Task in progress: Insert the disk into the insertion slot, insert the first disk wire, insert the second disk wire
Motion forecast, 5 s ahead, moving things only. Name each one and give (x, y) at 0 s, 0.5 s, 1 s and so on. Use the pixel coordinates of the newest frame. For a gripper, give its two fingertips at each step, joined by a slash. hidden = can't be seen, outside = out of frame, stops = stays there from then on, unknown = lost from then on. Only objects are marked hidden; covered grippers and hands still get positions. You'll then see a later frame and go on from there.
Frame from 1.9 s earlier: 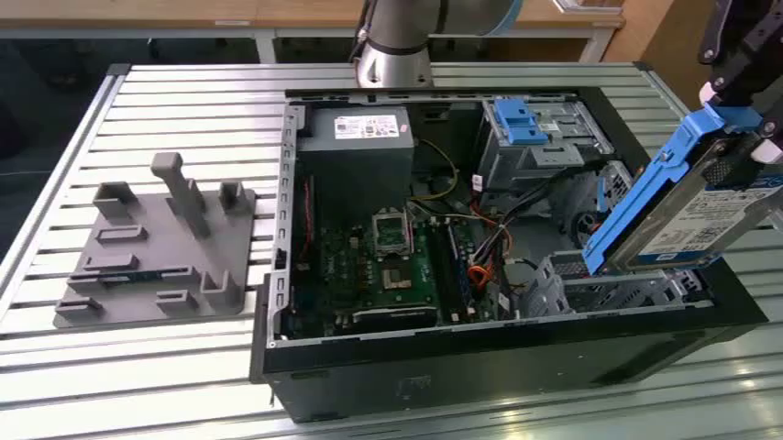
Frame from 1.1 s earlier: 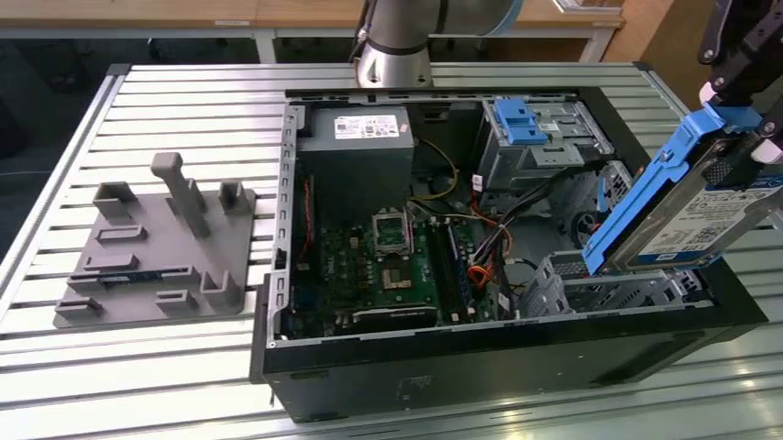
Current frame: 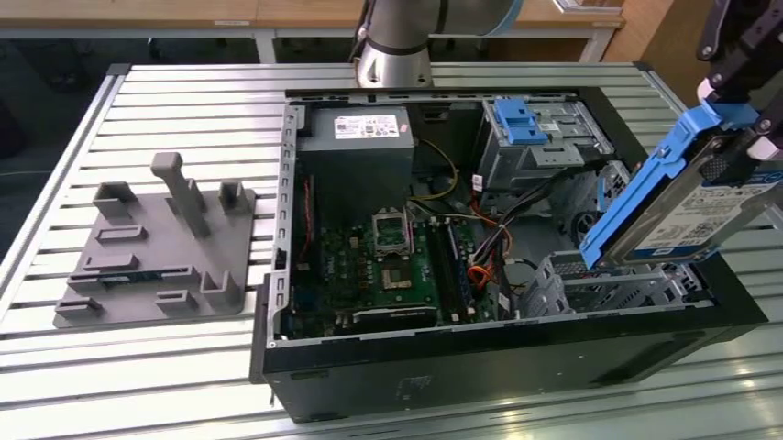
hard disk in blue caddy: (701, 189) (696, 183) (694, 180) (696, 180) (698, 180) (697, 181) (694, 185) (691, 189) (688, 194) (684, 198) (681, 200)
gripper: (689, 140)/(714, 170) (685, 135)/(708, 165) (682, 131)/(705, 161) (682, 131)/(705, 161) (687, 131)/(710, 162) (686, 135)/(709, 165) (682, 140)/(704, 170) (678, 146)/(699, 176) (674, 151)/(695, 181) (671, 156)/(692, 186) (668, 160)/(688, 190)

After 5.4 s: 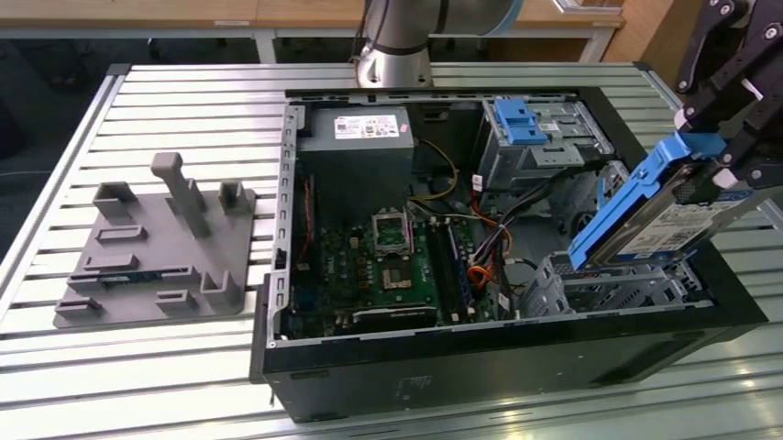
hard disk in blue caddy: (679, 202) (676, 201) (673, 201) (671, 203) (668, 205) (666, 207) (664, 208) stops
gripper: (666, 163)/(685, 193) (660, 161)/(679, 190) (656, 163)/(675, 192) (654, 166)/(673, 195) (651, 168)/(669, 197) (647, 168)/(665, 196) (645, 171)/(663, 199) (643, 173)/(661, 201) stops

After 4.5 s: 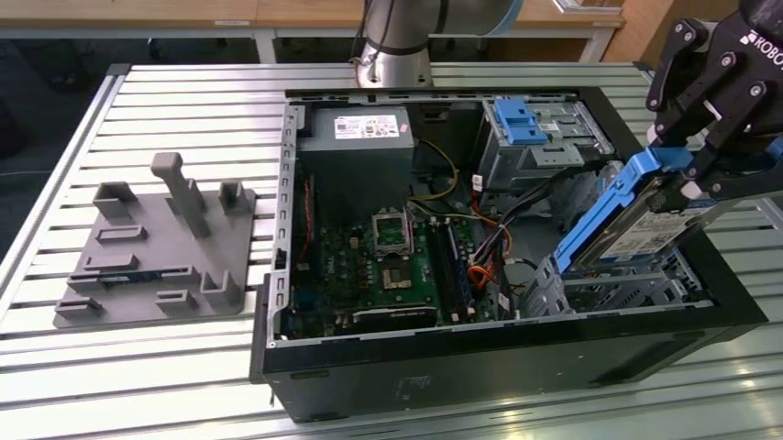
hard disk in blue caddy: (661, 210) (660, 211) (659, 212) (657, 215) (655, 218) (652, 221) (648, 225) (644, 229) (640, 233) (635, 240) (630, 244)
gripper: (641, 175)/(658, 203) (640, 176)/(658, 204) (640, 177)/(657, 205) (639, 179)/(656, 207) (637, 181)/(654, 210) (634, 185)/(651, 213) (631, 189)/(648, 217) (628, 194)/(644, 222) (623, 200)/(638, 228) (618, 207)/(633, 234) (614, 212)/(629, 240)

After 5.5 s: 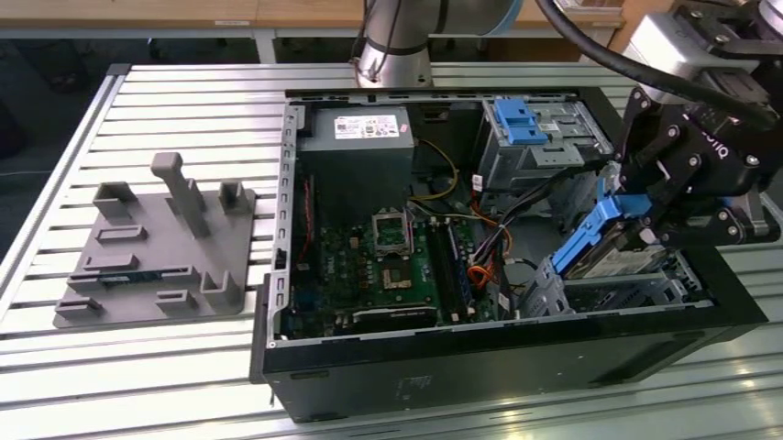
hard disk in blue caddy: (626, 248) (623, 251) (616, 258) (603, 271) (590, 283) (585, 288) stops
gripper: (611, 217)/(625, 244) (608, 222)/(621, 249) (605, 225)/(619, 252) (603, 218)/(623, 258) (603, 218)/(623, 258) (603, 218)/(623, 258) (603, 218)/(623, 258) (603, 218)/(623, 258) (600, 213)/(620, 252) (594, 204)/(614, 240) (599, 198)/(619, 233)

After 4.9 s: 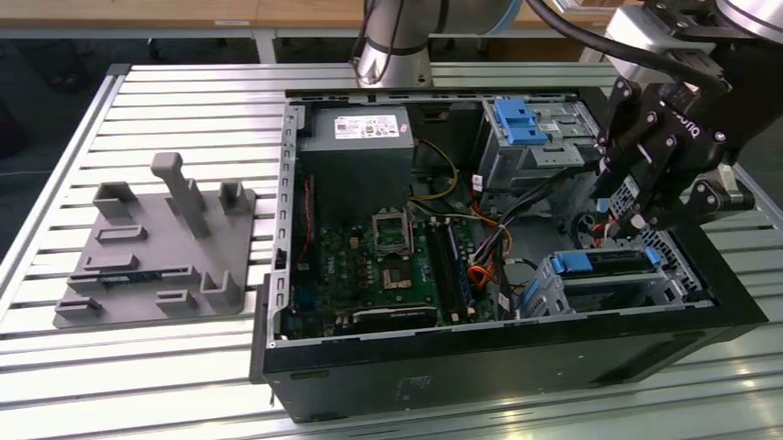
gripper: (597, 199)/(617, 234) (613, 197)/(634, 231) (631, 197)/(653, 231) (634, 200)/(655, 234) (630, 197)/(651, 230) (625, 191)/(645, 222) (624, 194)/(644, 224) (624, 198)/(645, 227) (626, 205)/(641, 227) (629, 213)/(640, 227) (630, 217)/(640, 231)

